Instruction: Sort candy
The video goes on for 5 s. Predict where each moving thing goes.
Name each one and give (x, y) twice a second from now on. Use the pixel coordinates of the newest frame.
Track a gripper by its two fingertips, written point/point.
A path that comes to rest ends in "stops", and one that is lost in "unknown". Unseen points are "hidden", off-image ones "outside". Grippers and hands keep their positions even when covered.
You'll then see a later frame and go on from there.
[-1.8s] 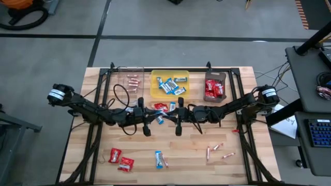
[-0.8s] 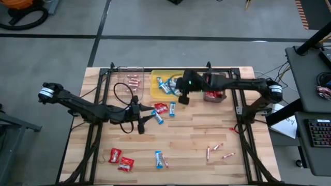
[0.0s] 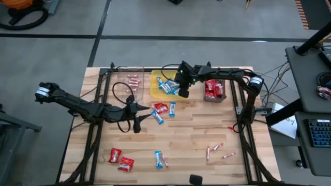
red candy packet: (126, 164) (126, 164) (126, 164) (126, 164) (126, 164) (126, 164) (126, 164) hidden hidden hidden (152, 126)
robot's left gripper: (150, 109)/(151, 114) (150, 109)/(151, 114) (150, 109)/(151, 114) (151, 123)/(150, 129) (146, 146)/(145, 150) (127, 158)/(126, 164) (125, 160)/(124, 166) (125, 161)/(124, 164) (126, 160)/(126, 160) (138, 135)/(138, 135) (146, 124)/(146, 124)
robot's right gripper: (179, 87)/(179, 85) (177, 85)/(179, 80) (178, 98)/(179, 93) (186, 120)/(186, 114) (188, 130)/(188, 123) (188, 130)/(188, 124) (188, 130)/(188, 124) (188, 130)/(187, 124) (186, 131)/(185, 125) (173, 131)/(173, 125) (169, 123)/(170, 117)

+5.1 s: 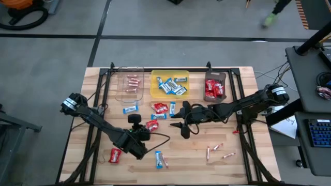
red candy packet: (152, 126) (152, 125) (152, 125) (153, 125) (153, 125) (153, 125) (153, 127) (154, 128) (154, 129) (155, 130) (160, 128)
robot's left gripper: (145, 125)/(145, 125) (151, 131)/(151, 131) (152, 126)/(152, 126) (151, 123)/(152, 128) (151, 124)/(152, 126) (152, 126)/(152, 126) (156, 127)/(156, 127) (153, 129)/(153, 129) stops
robot's right gripper: (170, 124)/(171, 118) (172, 125)/(172, 119) (171, 123)/(172, 117) (171, 123)/(172, 117) (171, 123)/(172, 117) (170, 124)/(172, 118) (165, 127)/(167, 123) (163, 127)/(166, 123) (156, 132)/(160, 127) (157, 130)/(158, 128) (159, 128)/(159, 128)

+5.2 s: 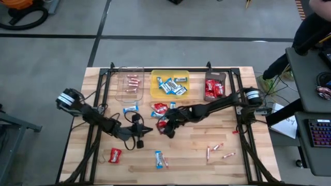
red candy packet: (162, 127) (187, 95) (212, 83) stops
robot's right gripper: (164, 126)/(164, 126) (187, 96)/(187, 96) (214, 79)/(214, 79) (212, 80)/(212, 80) (215, 79)/(216, 79) (215, 82)/(215, 82) (214, 83)/(215, 82) (213, 84)/(216, 83) (212, 80)/(215, 79) (217, 76)/(220, 75) (204, 107)/(206, 105)

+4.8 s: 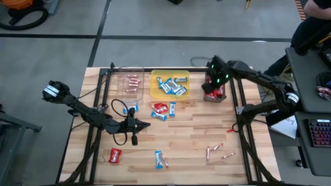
pink candy roll: (208, 153) (208, 153) (208, 153) hidden hidden hidden hidden hidden (166, 137) (158, 138) (158, 138)
robot's left gripper: (150, 125)/(150, 125) (150, 125)/(150, 125) (150, 124)/(150, 124) (150, 120)/(150, 120) (150, 122)/(150, 122) (150, 123)/(150, 123) (150, 124)/(150, 124) (151, 130)/(151, 133) (155, 133)/(155, 139) (158, 135)/(157, 141) (161, 139)/(161, 141)
robot's right gripper: (205, 91)/(207, 90) (206, 121)/(207, 119) (206, 133)/(210, 131) (209, 157)/(214, 154) (206, 159)/(211, 156) (206, 157)/(210, 155) (207, 156)/(208, 155) (193, 151)/(194, 150) (168, 138)/(168, 138) (159, 138)/(159, 138) (159, 138)/(159, 138)

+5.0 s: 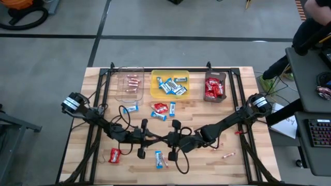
pink candy roll: (158, 138) (155, 138) (145, 121) hidden hidden hidden hidden hidden (133, 92) stops
robot's left gripper: (161, 139)/(161, 141) (159, 138)/(159, 139) (150, 121)/(150, 122) (129, 86)/(129, 87) (131, 83)/(131, 83) (131, 90)/(132, 90) (132, 92)/(132, 93) (132, 88)/(133, 91) (135, 86)/(136, 89) (144, 108)/(144, 111) (153, 119)/(153, 123)
robot's right gripper: (159, 138)/(159, 138) (160, 138)/(160, 136) (166, 134)/(167, 131) (166, 134)/(167, 131) (166, 134)/(167, 131) (167, 134)/(168, 131) (167, 134)/(168, 131) (167, 135)/(168, 132) (170, 140)/(170, 137) (173, 142)/(174, 140) (181, 140)/(181, 138)

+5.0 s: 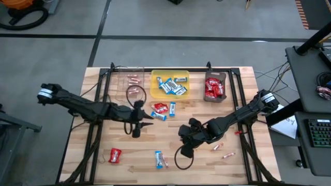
blue wrapped candy bar: (159, 116) (159, 116) (159, 116) (159, 116) (159, 119) (159, 120) (158, 121) (160, 111) (163, 94) (165, 84) (165, 84)
robot's left gripper: (153, 119)/(153, 123) (158, 118)/(158, 122) (161, 116)/(160, 123) (160, 114)/(160, 120) (160, 124)/(159, 130) (158, 125)/(157, 130) (158, 128)/(157, 129) (164, 110)/(163, 111) (166, 84)/(166, 85) (165, 81)/(165, 82) (165, 79)/(165, 82)

